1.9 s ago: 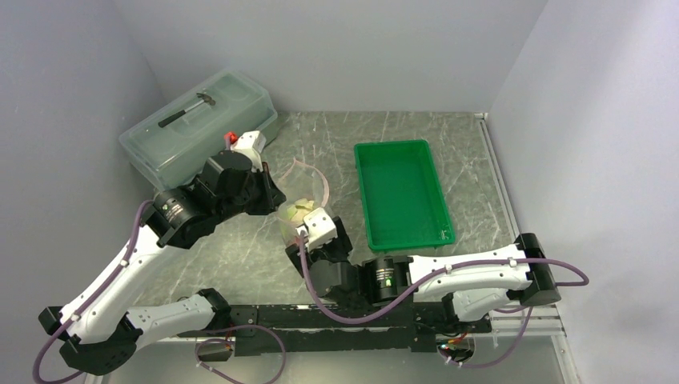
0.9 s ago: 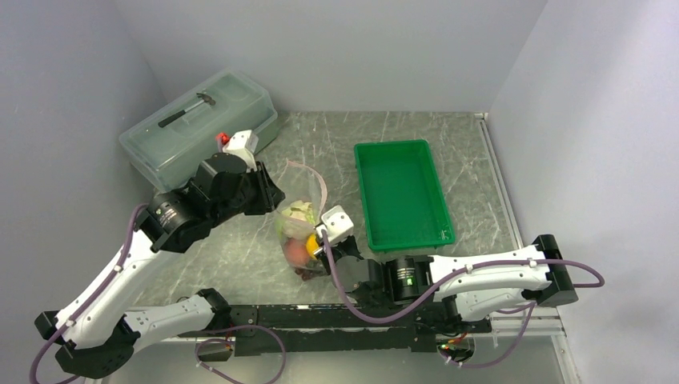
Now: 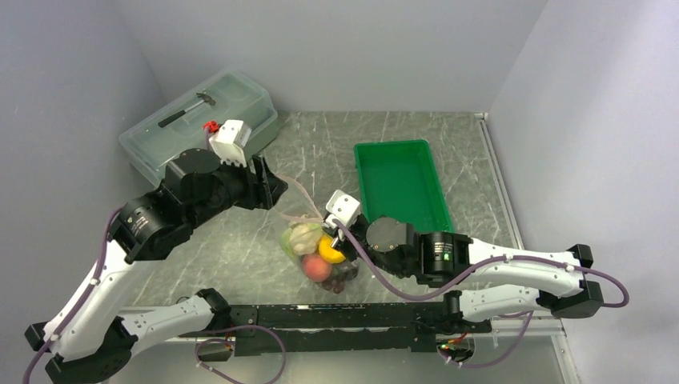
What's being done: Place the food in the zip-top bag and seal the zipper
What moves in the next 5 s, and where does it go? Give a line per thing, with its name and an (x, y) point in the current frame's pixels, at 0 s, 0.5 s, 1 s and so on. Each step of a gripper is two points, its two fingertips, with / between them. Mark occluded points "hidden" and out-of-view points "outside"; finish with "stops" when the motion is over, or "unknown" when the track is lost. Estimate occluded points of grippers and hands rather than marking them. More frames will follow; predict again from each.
clear zip-top bag of toy food with pink zipper: (315, 245) (305, 262) (306, 264) (309, 265) (310, 264) (306, 262) (294, 263) (293, 261) stops
robot's left gripper: (265, 180)/(287, 184) (284, 180)/(305, 208) (308, 204)/(313, 241) (313, 213)/(316, 244) (312, 226)/(314, 241) (310, 235)/(310, 235) (303, 235)/(303, 235) (300, 232)/(300, 232) stops
robot's right gripper: (324, 227)/(324, 226) (317, 236)/(317, 236) (314, 236)/(314, 236) (318, 238)/(318, 238) (323, 238)/(323, 237) (326, 237)/(326, 237) (346, 248)/(348, 233) (327, 246)/(331, 227) (315, 240)/(319, 221) (330, 229)/(336, 207) (310, 236)/(315, 215)

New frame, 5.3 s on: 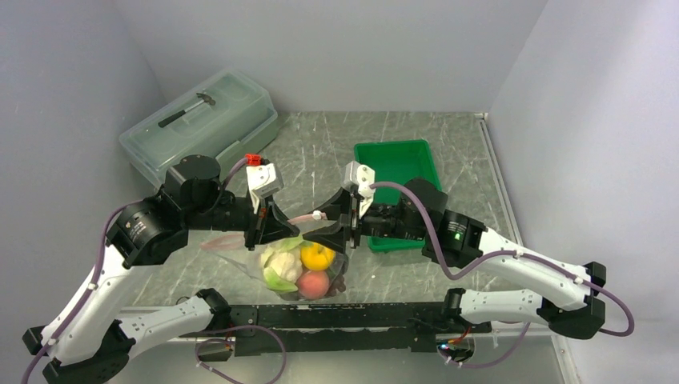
clear zip-top bag of toy food with pink zipper: (289, 258) (289, 258) (289, 260) (290, 261) (295, 265) (303, 273) (304, 279) (301, 279) (300, 277) (303, 272) (314, 270)
robot's left gripper: (299, 232)/(299, 232) (298, 232)/(298, 232) (297, 232)/(297, 232) (297, 232)/(297, 232) (297, 226)/(298, 233) (302, 217)/(304, 243) (314, 215)/(315, 239) (315, 225)/(314, 239) (315, 232)/(314, 236) stops
robot's right gripper: (303, 235)/(307, 216) (302, 231)/(303, 227) (302, 236)/(303, 229) (304, 233)/(304, 233) (307, 238)/(307, 237) (309, 247)/(309, 247) (308, 251)/(308, 250) (306, 249)/(306, 249) (306, 248)/(306, 248) (307, 244)/(307, 244) (321, 237)/(321, 237)

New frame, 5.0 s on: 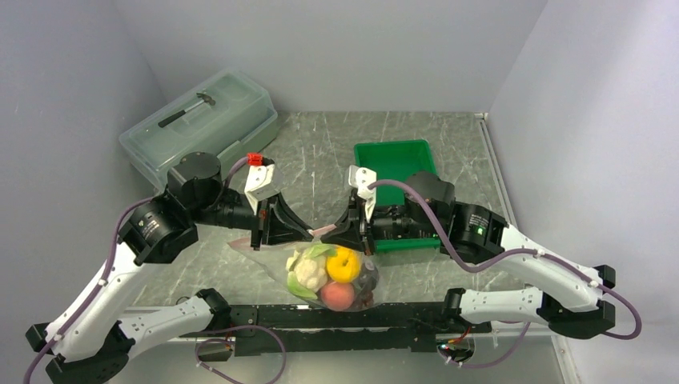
clear zip-top bag of toy food with pink zipper: (315, 269) (334, 260) (344, 255) (360, 241) (364, 234) (368, 224) (360, 223) (350, 234) (342, 251) (336, 256) (329, 254)
robot's left gripper: (312, 235)/(312, 235) (307, 233)/(307, 233) (298, 232)/(299, 232) (288, 229)/(288, 229) (278, 228)/(278, 228) (269, 222)/(278, 236) (266, 204)/(284, 230) (272, 190)/(291, 224) (285, 185)/(302, 220) (302, 201)/(309, 240) (310, 217)/(314, 252)
robot's right gripper: (322, 237)/(322, 237) (333, 230)/(334, 229) (347, 218)/(347, 218) (366, 202)/(366, 202) (378, 191)/(378, 191) (381, 187)/(381, 187) (374, 187)/(374, 187) (358, 198)/(358, 198) (341, 221)/(341, 220) (334, 229)/(334, 229) (333, 224)/(333, 224)

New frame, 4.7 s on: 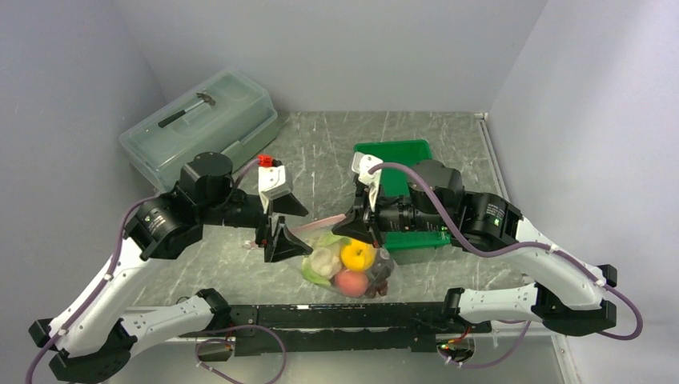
clear zip-top bag of toy food with pink zipper: (333, 256) (327, 252) (329, 250) (327, 248) (305, 228) (300, 205) (301, 188) (301, 168) (303, 168) (312, 187) (314, 204)
robot's left gripper: (308, 213)/(312, 249) (311, 219)/(314, 251) (315, 232)/(315, 238) (316, 232)/(316, 232) (305, 216)/(305, 216) (299, 189)/(299, 189) (305, 163)/(305, 163) (299, 138)/(299, 138) (307, 156)/(307, 156) (323, 193)/(323, 193) (318, 222)/(323, 227)
robot's right gripper: (333, 229)/(333, 229) (331, 221)/(331, 221) (331, 221)/(331, 221) (332, 217)/(332, 217) (340, 207)/(350, 191) (356, 212)/(372, 194) (359, 222)/(375, 205) (368, 221)/(383, 203) (367, 224)/(383, 206) (367, 224)/(383, 207) (371, 221)/(389, 204)

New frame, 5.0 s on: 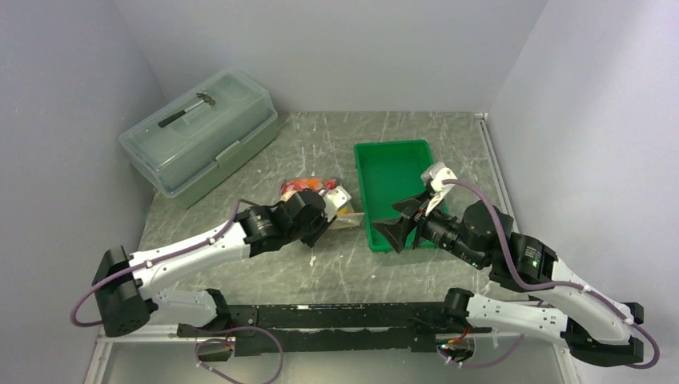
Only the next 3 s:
clear zip-top bag of toy food with pink zipper: (314, 206) (310, 226) stops
robot's left gripper: (316, 223)/(322, 230) (310, 227)/(332, 250) (304, 220)/(329, 242) (279, 203)/(309, 217) (239, 190)/(271, 191) (240, 198)/(270, 203) (240, 199)/(269, 209)
robot's right gripper: (372, 221)/(391, 204) (371, 219)/(391, 203) (366, 218)/(389, 203) (371, 205)/(395, 195) (396, 189)/(418, 190) (396, 197)/(417, 194) (403, 201)/(424, 193)

